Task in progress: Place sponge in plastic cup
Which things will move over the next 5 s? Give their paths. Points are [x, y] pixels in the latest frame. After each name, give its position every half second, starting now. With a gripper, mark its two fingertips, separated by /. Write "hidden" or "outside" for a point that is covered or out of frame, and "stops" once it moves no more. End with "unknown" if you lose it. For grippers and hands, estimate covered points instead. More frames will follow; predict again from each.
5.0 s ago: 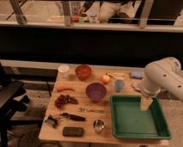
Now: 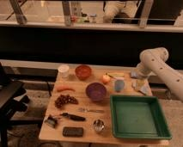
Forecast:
robot's right gripper: [137, 87]/[133, 71] [138, 91]/[134, 74] [137, 88]/[133, 71] [135, 85]/[132, 68] [135, 84]/[132, 67] [136, 85]/[133, 69] [137, 86]/[134, 70] [137, 86]/[135, 71] [136, 84]/[133, 69] [134, 81]/[132, 65] [135, 78]/[133, 63]

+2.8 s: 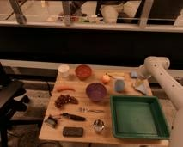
robot's right gripper: [136, 84]/[133, 68] [137, 86]/[135, 70] [137, 85]/[134, 70] [135, 83]/[133, 67] [134, 78]/[132, 63] [136, 78]/[135, 64] [137, 79]/[135, 65] [136, 80]/[134, 66] [136, 79]/[134, 66] [136, 78]/[135, 68] [137, 80]/[135, 70]

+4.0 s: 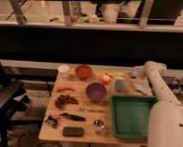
blue sponge: [137, 75] [137, 75] [136, 75] [136, 75] [137, 75] [141, 74] [143, 78] [140, 81] [133, 83] [126, 85] [121, 85]
robot's right gripper: [136, 79]/[134, 66] [136, 78]/[135, 68] [137, 80]/[135, 70] [136, 78]/[135, 74] [135, 76]/[134, 75] [141, 74]/[141, 73] [146, 78]/[145, 77] [144, 80]/[144, 79] [136, 81]/[135, 80] [128, 84]/[128, 83] [124, 85]/[123, 84]

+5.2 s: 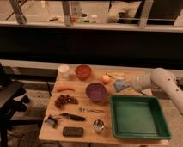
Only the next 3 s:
blue sponge: [120, 85] [117, 84] [117, 82] [116, 81] [117, 81] [118, 80] [119, 80]
robot's right gripper: [122, 85]/[122, 84] [120, 85]/[119, 83] [118, 83]/[118, 82] [118, 81]/[117, 80] [119, 80]/[119, 79] [120, 81]/[119, 80] [121, 81]/[121, 79]

